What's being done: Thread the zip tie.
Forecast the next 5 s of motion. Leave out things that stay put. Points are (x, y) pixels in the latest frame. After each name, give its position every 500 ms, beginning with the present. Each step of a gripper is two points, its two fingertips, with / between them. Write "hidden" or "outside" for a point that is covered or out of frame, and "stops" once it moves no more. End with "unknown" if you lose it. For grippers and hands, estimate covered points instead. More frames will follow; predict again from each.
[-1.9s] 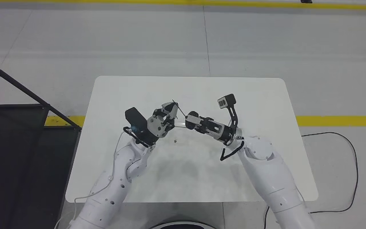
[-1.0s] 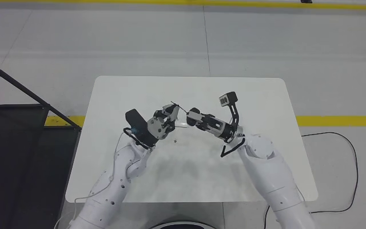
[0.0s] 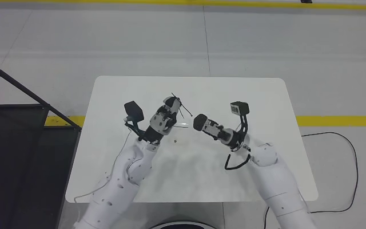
black zip tie: (182, 105) (182, 104) (182, 104) (182, 104) (182, 104) (181, 105) (182, 105) (189, 106) (197, 110) (197, 114) (196, 117)
black zip tie: (180, 108) (180, 108) (180, 109) (181, 109) (181, 109) (182, 110) (185, 107) (190, 109) (197, 111) (198, 115) (196, 118)
robot's left gripper: (178, 97)/(179, 97) (179, 97)/(180, 97) (180, 97)/(180, 97) (180, 97)/(180, 97) (180, 97)/(180, 97) (180, 97)/(180, 97) (175, 95)/(184, 101) (175, 95)/(185, 101) (171, 94)/(187, 104) (157, 91)/(178, 100) (169, 102)/(175, 110)
robot's right gripper: (207, 128)/(195, 119) (206, 127)/(197, 117) (191, 118)/(190, 114) (184, 119)/(185, 115) (182, 118)/(182, 116) (181, 118)/(181, 117) (185, 115)/(185, 115) (191, 115)/(191, 115) (200, 121)/(200, 121) (200, 121)/(200, 121) (199, 127)/(199, 127)

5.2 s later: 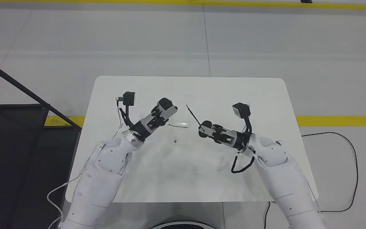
black zip tie: (195, 117) (192, 124) (188, 125) (187, 124) (184, 121) (181, 119) (181, 121) (185, 119) stops
black zip tie: (196, 119) (193, 124) (190, 127) (190, 127) (192, 127) (202, 134) (204, 138) (201, 135) (197, 133) (193, 133) (190, 132)
robot's left gripper: (169, 102)/(175, 109) (176, 113)/(167, 113) (182, 113)/(179, 113) (181, 114)/(181, 114) (178, 111)/(178, 111) (174, 109)/(174, 109) (172, 110)/(172, 110) (160, 100)/(156, 100) (148, 98)/(146, 97) stops
robot's right gripper: (199, 127)/(199, 127) (197, 133)/(197, 133) (196, 136)/(196, 136) (196, 135)/(196, 135) (200, 137)/(200, 136) (210, 144)/(210, 144) (214, 150)/(214, 149) (211, 146)/(211, 146) (205, 139)/(206, 139) (203, 134)/(204, 134) (193, 135)/(193, 135)

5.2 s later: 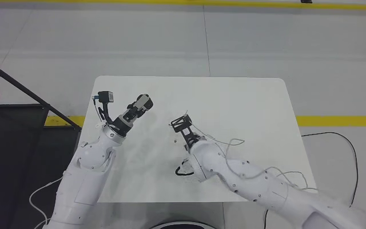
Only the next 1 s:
black zip tie: (185, 116) (182, 119) (174, 122)
robot's right gripper: (191, 139)/(192, 139) (183, 145)/(192, 139) (180, 146)/(198, 136)

